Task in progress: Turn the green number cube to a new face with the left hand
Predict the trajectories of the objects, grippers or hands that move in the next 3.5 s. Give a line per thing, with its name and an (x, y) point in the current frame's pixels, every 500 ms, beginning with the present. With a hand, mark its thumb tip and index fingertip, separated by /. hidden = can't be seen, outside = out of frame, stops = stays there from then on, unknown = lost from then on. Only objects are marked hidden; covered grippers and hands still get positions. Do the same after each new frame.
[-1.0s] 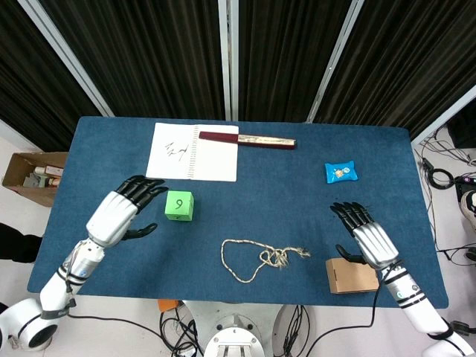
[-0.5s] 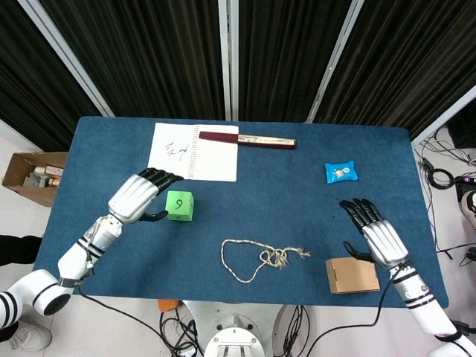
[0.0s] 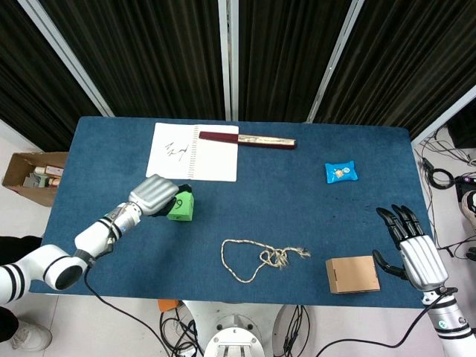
green number cube: (179, 206) (179, 206) (171, 208) (152, 209) (151, 211) (152, 216) stops
left robot hand: (175, 201)/(191, 190) (183, 209)/(198, 198) (167, 207)/(180, 192) (140, 211)/(151, 193) (129, 219)/(141, 200) (126, 229)/(138, 212) (121, 233)/(132, 215) (118, 222)/(127, 206)
right robot hand: (373, 251)/(377, 209) (370, 250)/(371, 208) (370, 250)/(371, 208) (367, 249)/(368, 208) (366, 248)/(366, 207) (366, 248)/(366, 207) (368, 248)/(369, 208) (373, 247)/(375, 206)

